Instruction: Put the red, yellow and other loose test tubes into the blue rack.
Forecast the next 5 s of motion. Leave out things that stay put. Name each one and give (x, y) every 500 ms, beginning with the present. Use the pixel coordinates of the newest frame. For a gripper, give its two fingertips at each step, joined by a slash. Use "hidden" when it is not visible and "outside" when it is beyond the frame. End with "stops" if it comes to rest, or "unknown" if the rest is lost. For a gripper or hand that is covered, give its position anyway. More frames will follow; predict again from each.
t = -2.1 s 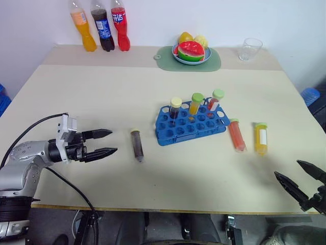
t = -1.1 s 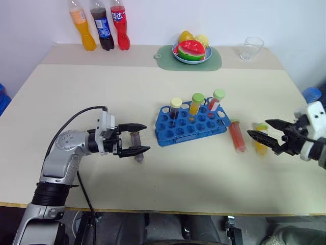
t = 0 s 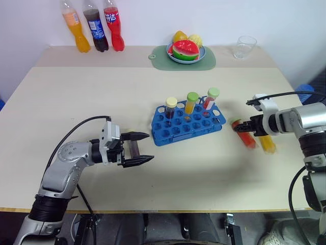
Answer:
red test tube with green cap: (244, 134) (258, 112) (238, 108) (223, 106) (219, 108) (220, 116) (220, 116) (220, 116) (221, 116) (225, 118) (222, 117)
yellow test tube with green cap: (265, 138) (289, 141) (286, 139) (282, 138) (261, 137) (248, 138) (239, 139) (235, 140) (238, 143) (235, 150) (204, 113)
left gripper: (150, 135)/(154, 157) (149, 133)/(154, 154) (150, 129)/(155, 150) (150, 127)/(155, 147) (148, 127)/(154, 146) (150, 127)/(155, 146) (155, 131)/(161, 151) (155, 136)/(159, 158) (155, 136)/(159, 158) (156, 132)/(160, 154) (157, 128)/(162, 148)
right gripper: (233, 129)/(237, 126) (248, 106)/(253, 103) (231, 101)/(240, 99) (218, 98)/(229, 97) (213, 101)/(226, 101) (211, 126)/(232, 109) (235, 128)/(254, 122) (225, 134)/(240, 131) (227, 139)/(234, 135) (223, 148)/(232, 139) (196, 106)/(209, 101)

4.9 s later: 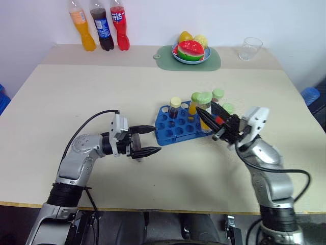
yellow test tube with green cap: (205, 113) (203, 112) (197, 113) (195, 115) (199, 120) (200, 121) (204, 122) stops
dark test tube with cream cap: (137, 145) (135, 145) (134, 145) (133, 145) (133, 145) (134, 145) (138, 144) (141, 143) (152, 128) (168, 113) (180, 116)
left gripper: (157, 128)/(162, 148) (155, 126)/(160, 146) (152, 125)/(157, 145) (147, 122)/(154, 140) (133, 112)/(144, 122) (134, 128)/(136, 130) (139, 130)/(141, 133) (146, 129)/(147, 134) (156, 113)/(158, 120) (170, 98)/(174, 108) (183, 104)/(187, 114)
right gripper: (196, 107)/(209, 101) (196, 104)/(209, 101) (190, 107)/(203, 104) (189, 113)/(202, 108) (198, 138)/(213, 123) (215, 159)/(224, 138) (212, 165)/(220, 143) (210, 171)/(217, 148) (209, 166)/(218, 144) (210, 162)/(221, 142) (223, 170)/(239, 154)

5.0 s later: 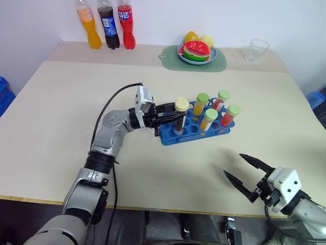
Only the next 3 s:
dark test tube with cream cap: (180, 116) (186, 116) (189, 118) (190, 120) (185, 128) stops
left gripper: (183, 104)/(187, 114) (190, 105)/(194, 114) (194, 108)/(198, 118) (195, 110)/(198, 120) (187, 120)/(190, 130) (187, 108)/(193, 128) (138, 124)/(146, 139)
right gripper: (223, 170)/(239, 154) (226, 172)/(243, 156) (227, 169)/(244, 154) (226, 169)/(243, 153) (225, 169)/(242, 153) (225, 166)/(243, 151) (236, 165)/(255, 152)

